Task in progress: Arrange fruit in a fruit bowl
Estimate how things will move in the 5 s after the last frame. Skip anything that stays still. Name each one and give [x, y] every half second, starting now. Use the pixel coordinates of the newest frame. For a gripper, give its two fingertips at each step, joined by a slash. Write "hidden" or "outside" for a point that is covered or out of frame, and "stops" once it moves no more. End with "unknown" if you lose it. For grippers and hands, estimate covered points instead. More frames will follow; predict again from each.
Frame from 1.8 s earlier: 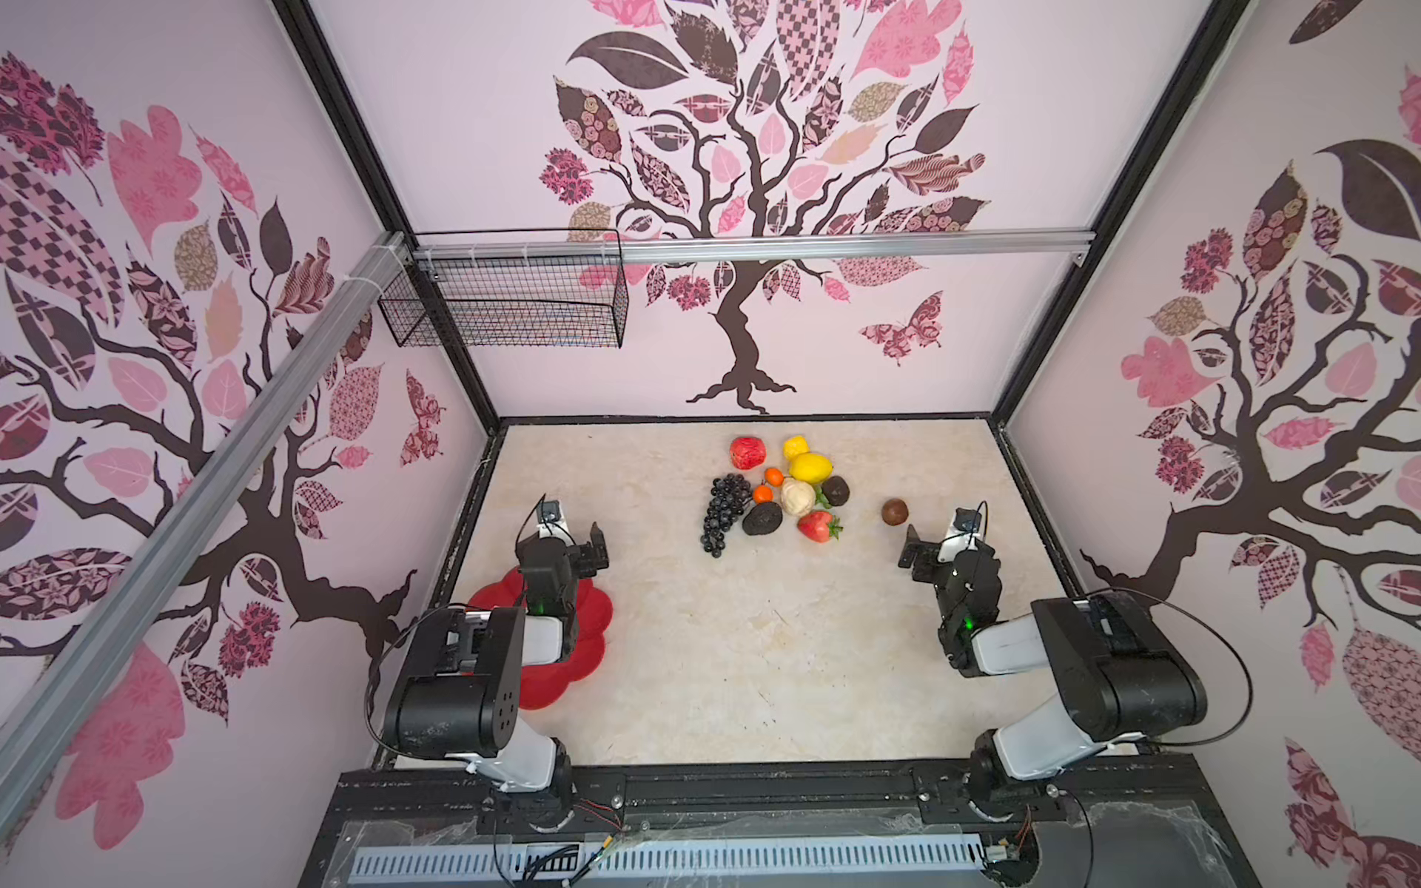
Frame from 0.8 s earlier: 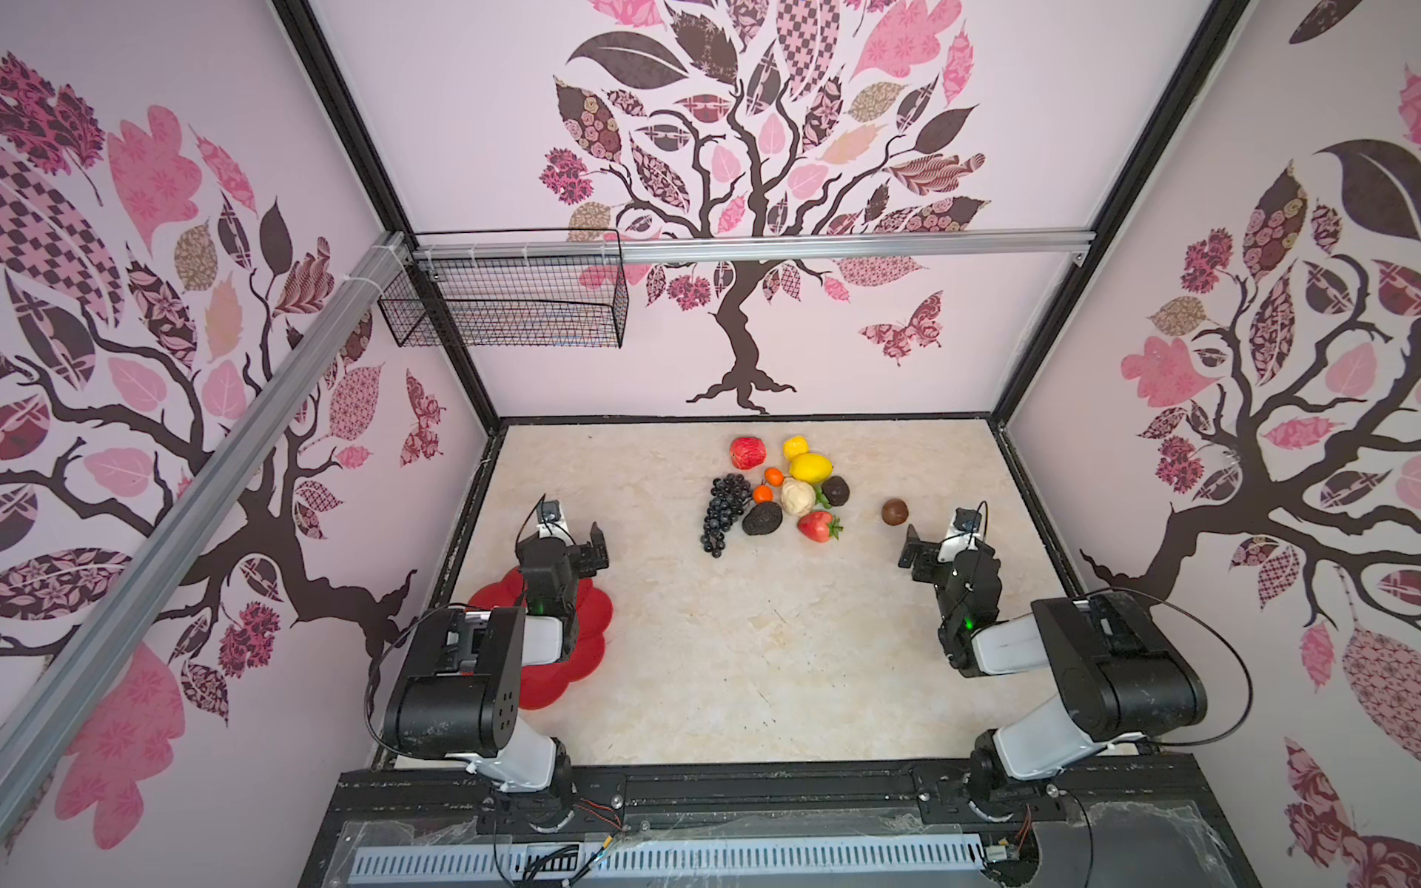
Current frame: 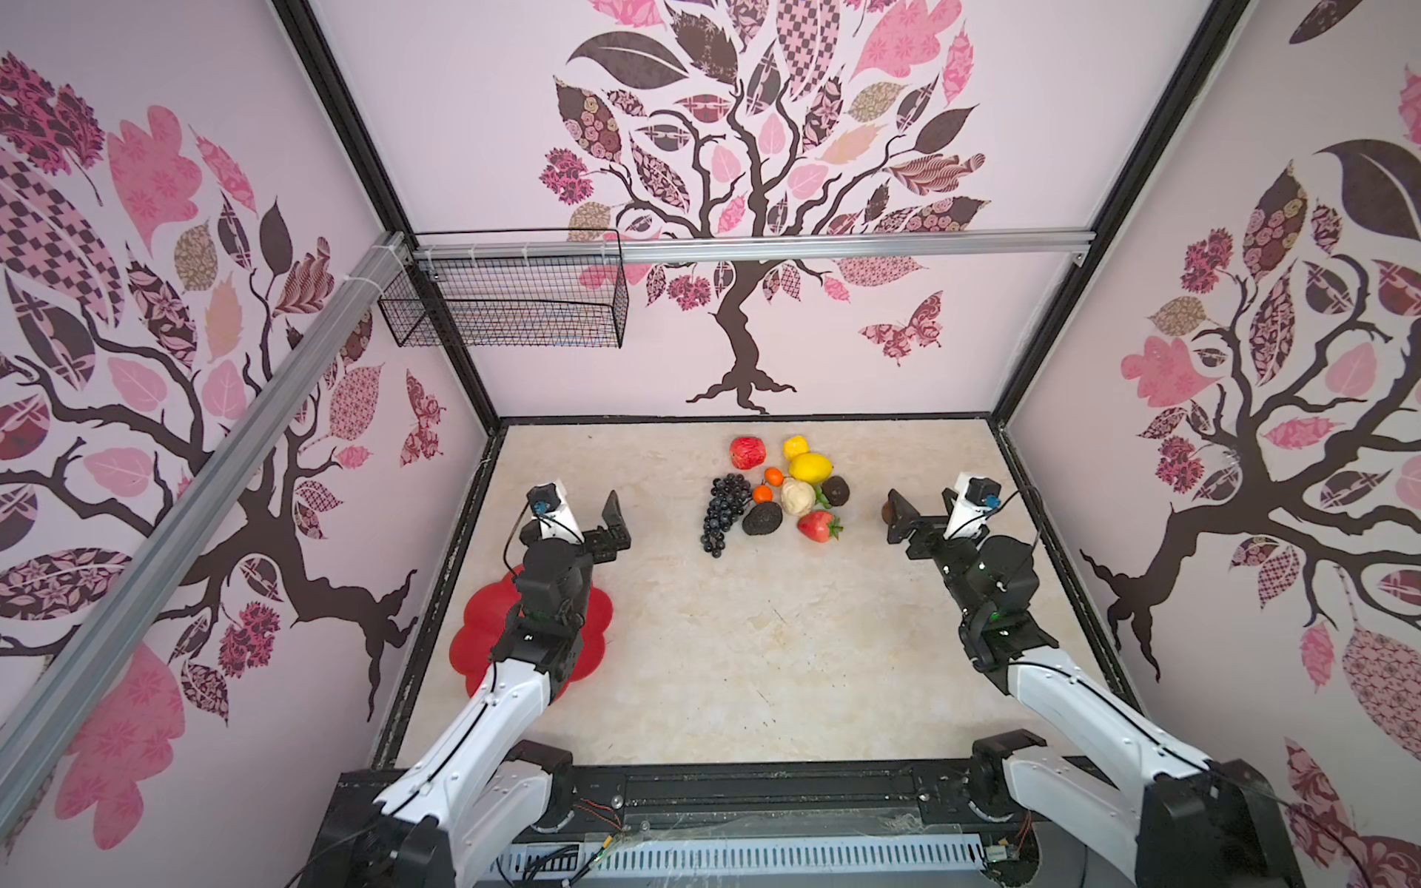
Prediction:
red flower-shaped bowl: [531, 635] [531, 635] [531, 635] [531, 635] [545, 636] [579, 637] [614, 638] [656, 640] [707, 641] [720, 642] [723, 642]
robot's left gripper: [557, 505]/[615, 494] [568, 573]/[616, 545] [543, 623]/[596, 592] [576, 615]/[621, 600] [593, 610]/[613, 604] [602, 607]/[608, 606] [639, 624]/[643, 624] [749, 647]/[753, 648] [783, 645]/[803, 652] [632, 571]/[689, 558] [620, 612]/[666, 586]
robot's right gripper: [893, 491]/[945, 491] [890, 536]/[926, 546] [873, 570]/[910, 586] [870, 580]/[907, 597] [870, 580]/[907, 598] [871, 579]/[908, 597] [872, 578]/[910, 597] [888, 567]/[928, 587] [893, 568]/[934, 588] [876, 577]/[916, 597] [845, 602]/[880, 622]

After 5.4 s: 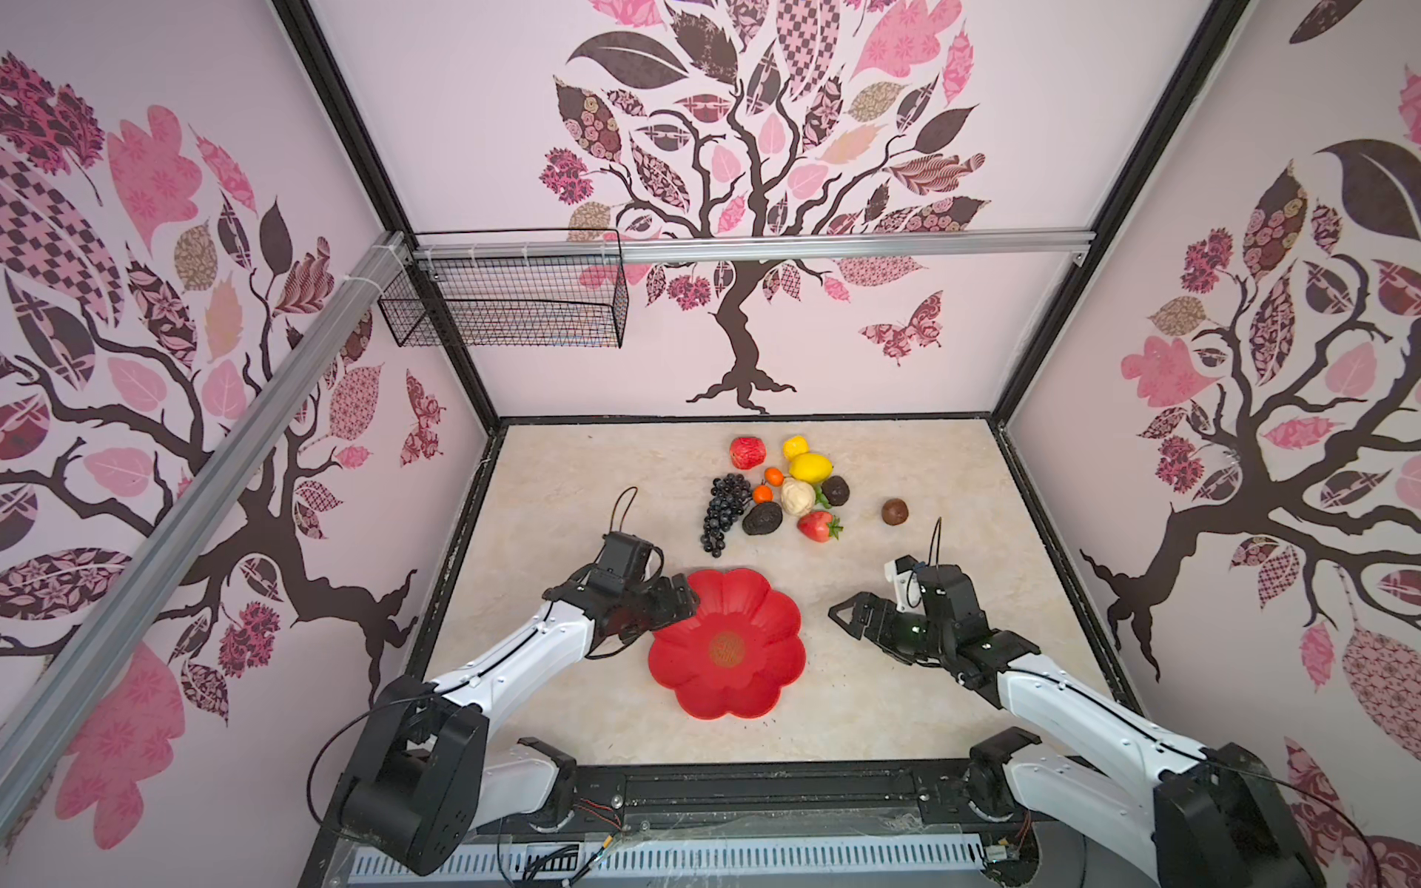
red flower-shaped bowl: [726, 642] [766, 649] stops
red strawberry: [819, 526] [819, 526] [819, 526] [819, 526] [819, 526] [819, 526] [819, 526] [818, 526] [815, 525] [815, 519] [813, 577]
robot's left gripper: [656, 619]/[698, 601] [705, 634]/[744, 625] [643, 594]/[691, 578] [602, 599]/[655, 588] stops
robot's right gripper: [829, 613]/[864, 633] [832, 609]/[870, 626] [845, 570]/[886, 583] [872, 512]/[911, 531] [862, 499]/[896, 516] [836, 522]/[853, 531] [837, 524]/[845, 528] [837, 528]/[842, 530] [838, 524]/[840, 525] [828, 515]/[830, 515] [826, 569]/[828, 569]

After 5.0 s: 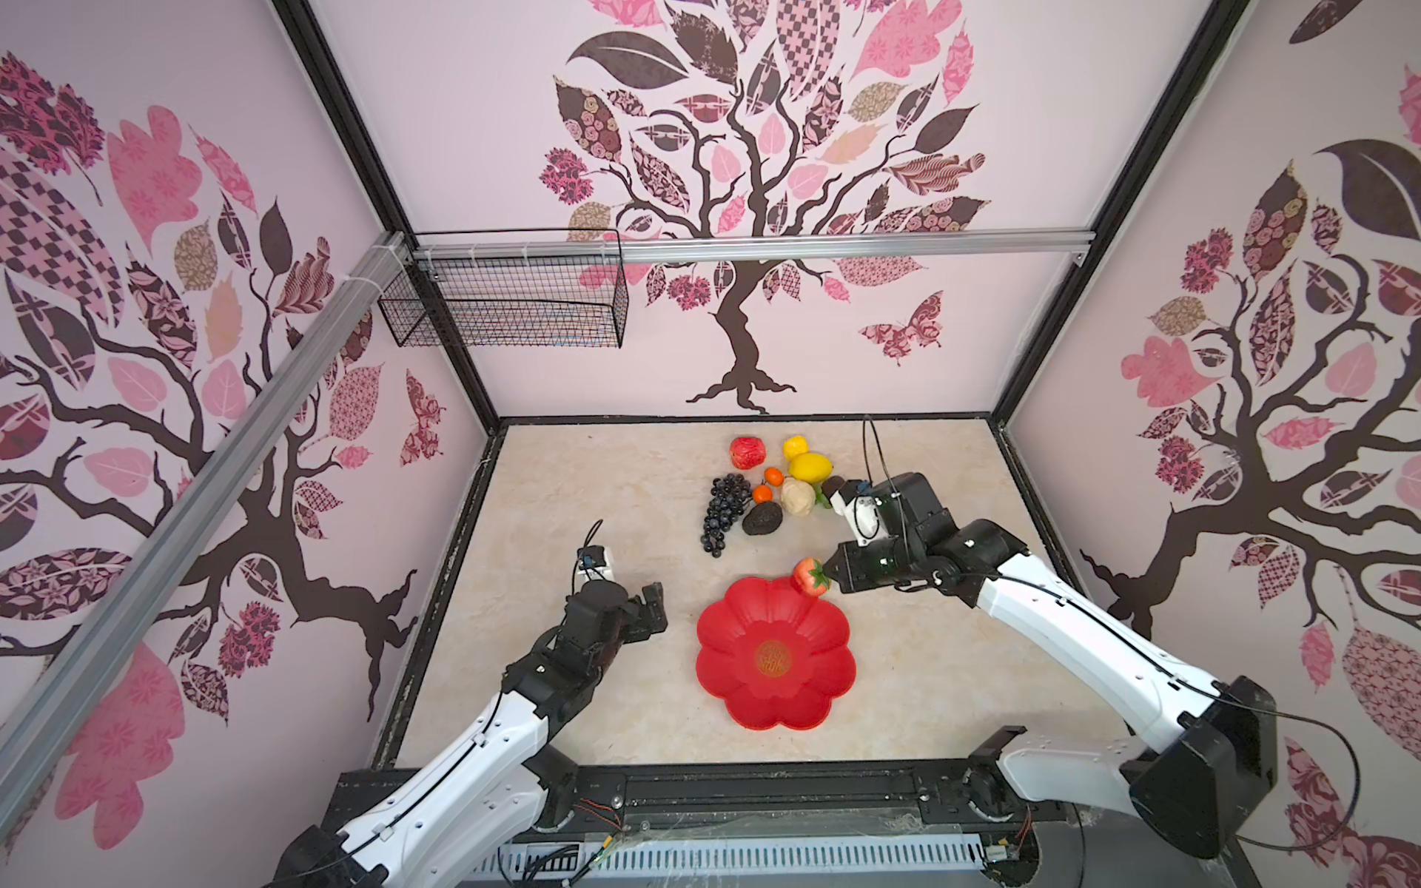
red strawberry: [813, 577] [813, 607] [813, 638] [814, 638] [817, 635] [817, 635] [809, 637] [799, 639] stops
robot's right gripper: [826, 569]/[828, 569] [827, 623]/[830, 622] [823, 633]/[826, 633] [825, 626]/[828, 625] [830, 622]/[832, 621] [826, 620]/[833, 619] [824, 619]/[839, 616] [826, 581]/[854, 576] [838, 523]/[888, 524] [812, 500]/[862, 505] [782, 490]/[825, 486]

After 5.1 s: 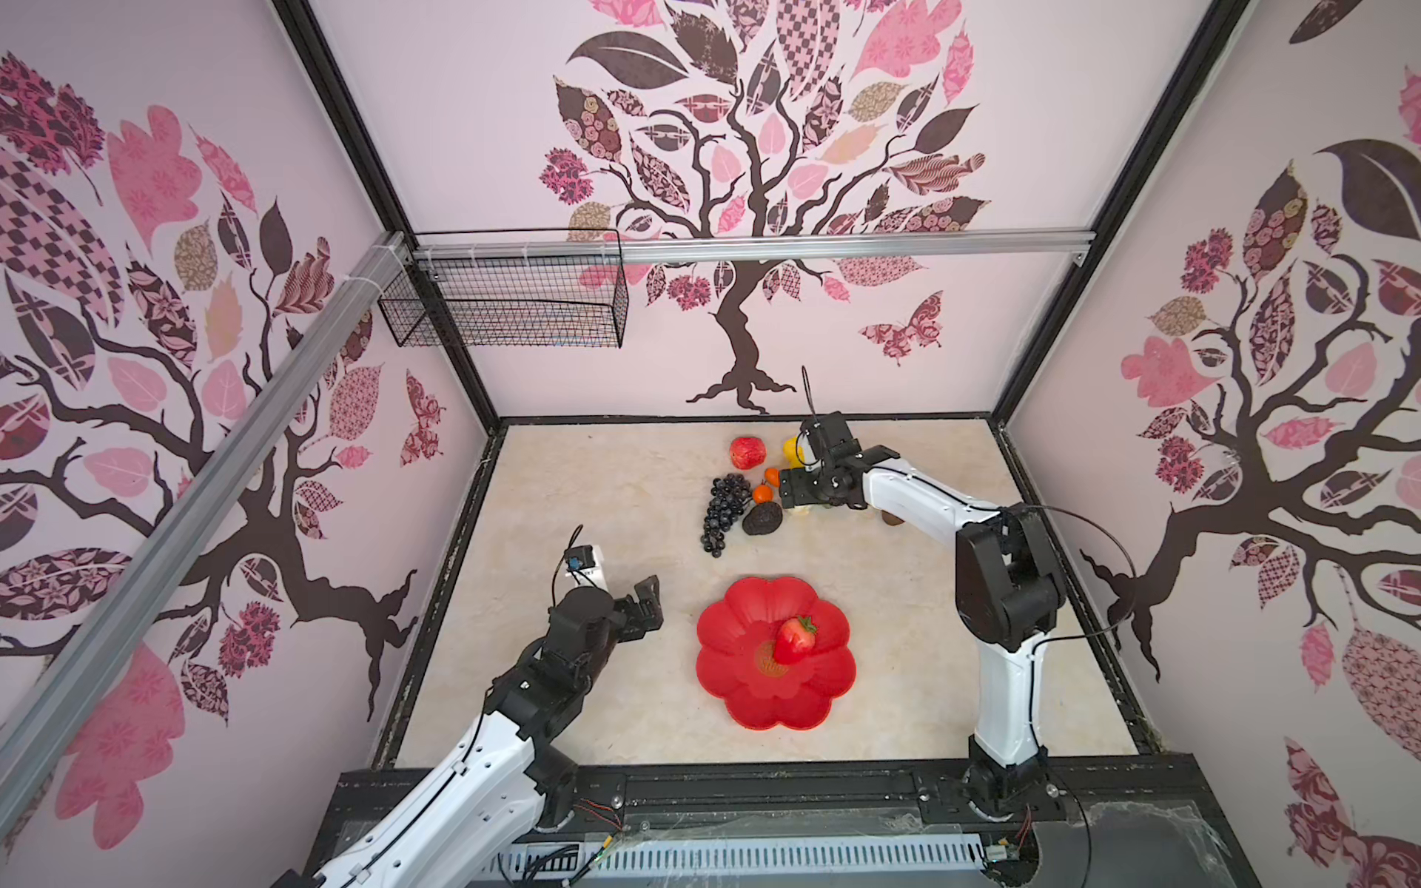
cream pear: [797, 495] [797, 495] [797, 495] [797, 495] [808, 509] [812, 530] [804, 553] [769, 575] [747, 588] stops
robot's left gripper: [603, 590]/[656, 580] [604, 592]/[658, 582] [605, 592]/[658, 583] [605, 592]/[658, 582] [605, 592]/[658, 582] [608, 593]/[661, 584] [635, 594]/[684, 583] [693, 573]/[731, 561] [721, 585]/[750, 575] stops
robot's right gripper: [780, 492]/[822, 487] [778, 493]/[813, 487] [779, 499]/[814, 492] [780, 498]/[811, 493] [793, 519]/[823, 513] [801, 535]/[832, 529] [786, 563]/[815, 556] [739, 598]/[766, 582] [728, 602]/[754, 582] stops

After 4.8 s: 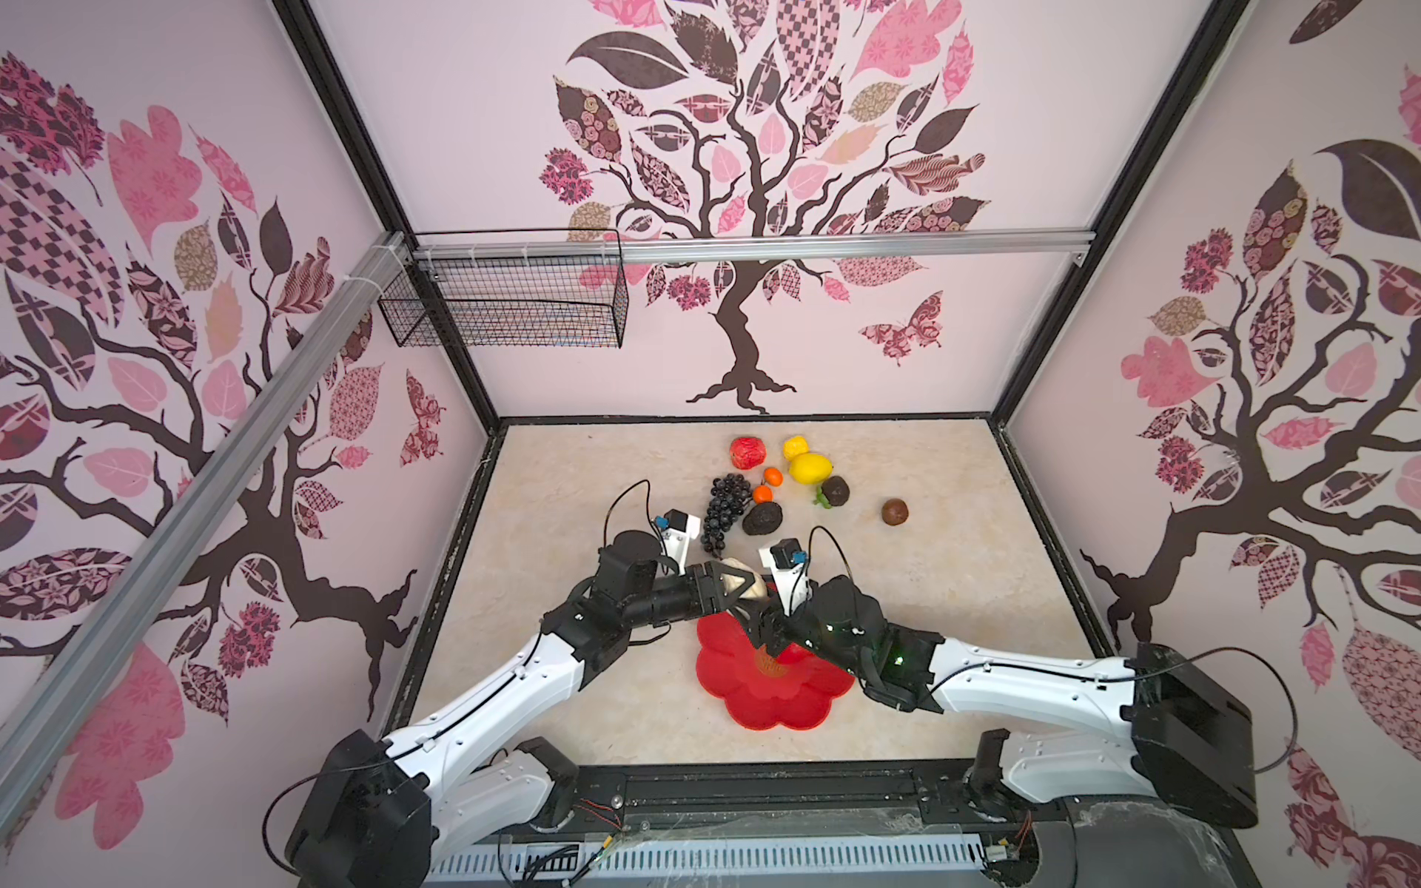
cream pear: [746, 588] [731, 582] [708, 575] hidden hidden [763, 619] [768, 619] stops
robot's left gripper: [733, 585]/[752, 579] [711, 575]/[733, 571] [706, 572]/[734, 573] [732, 604]/[760, 613] [743, 610]/[770, 618] [755, 609]/[781, 616] [764, 605]/[790, 612] [766, 604]/[799, 612] [763, 602]/[799, 611] [762, 590]/[800, 600] [674, 564]/[724, 568]
robot's right gripper: [726, 601]/[753, 581] [723, 610]/[764, 581] [819, 581]/[874, 565] [844, 591]/[901, 583] [844, 592]/[901, 586] [843, 593]/[900, 587] [841, 595]/[897, 588] [838, 597]/[894, 591] [837, 600]/[892, 592] [837, 595]/[894, 589] [862, 538]/[920, 545]

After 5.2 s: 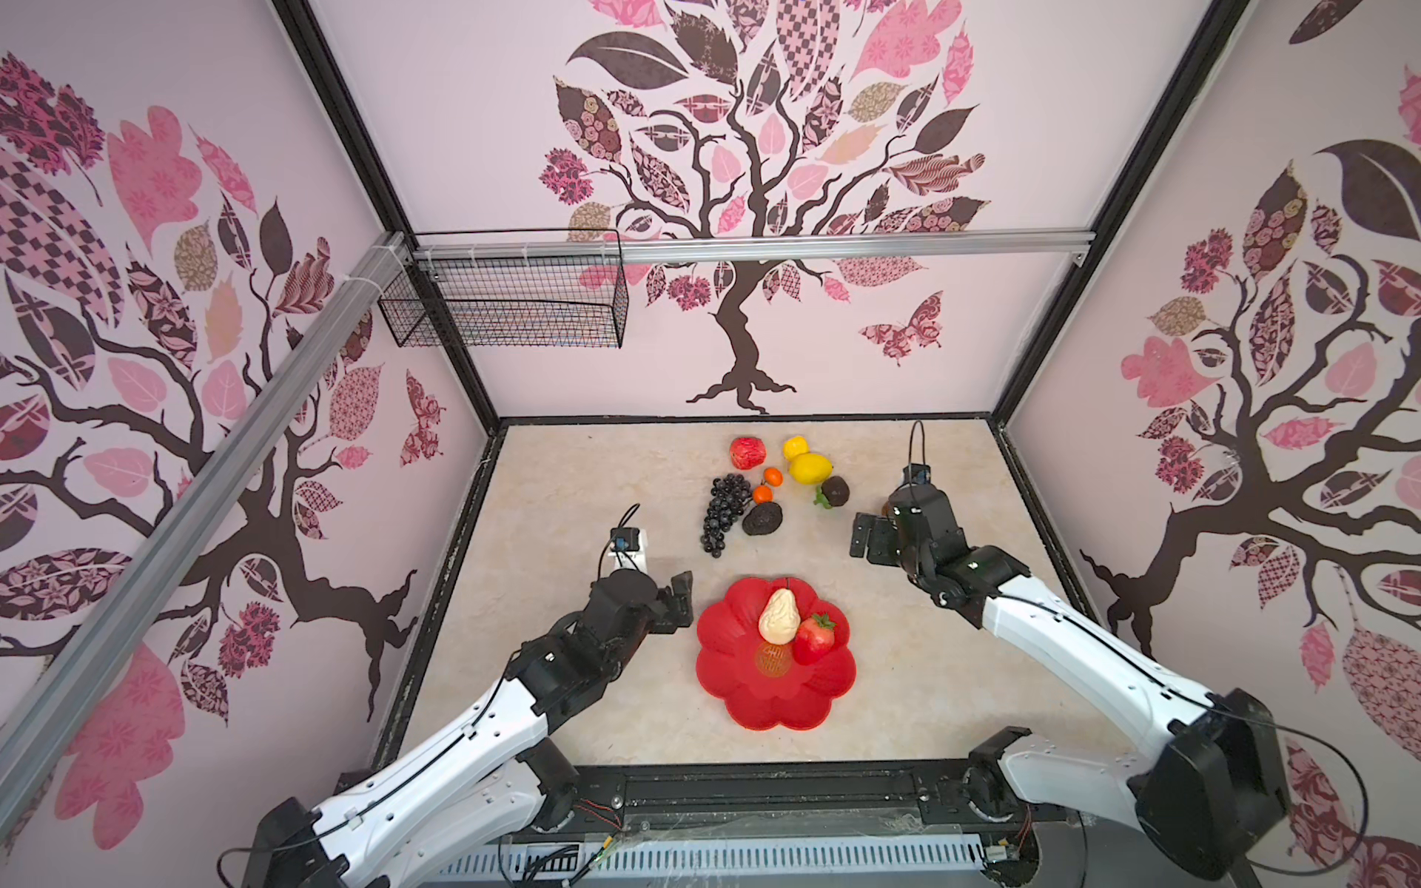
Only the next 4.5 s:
robot's left gripper: [638, 576]/[691, 576] [618, 598]/[671, 598] [619, 601]/[672, 600] [619, 601]/[672, 601] [620, 603]/[672, 603] [619, 603]/[672, 603] [619, 603]/[672, 603] [621, 605]/[673, 605] [647, 594]/[697, 598] [676, 574]/[724, 584]
robot's right gripper: [854, 524]/[911, 530] [803, 508]/[853, 519] [761, 501]/[806, 519] [753, 497]/[798, 516] [753, 505]/[798, 522] [757, 515]/[803, 529] [763, 515]/[796, 522] [761, 515]/[789, 522] [759, 510]/[785, 522] [765, 521]/[788, 535]

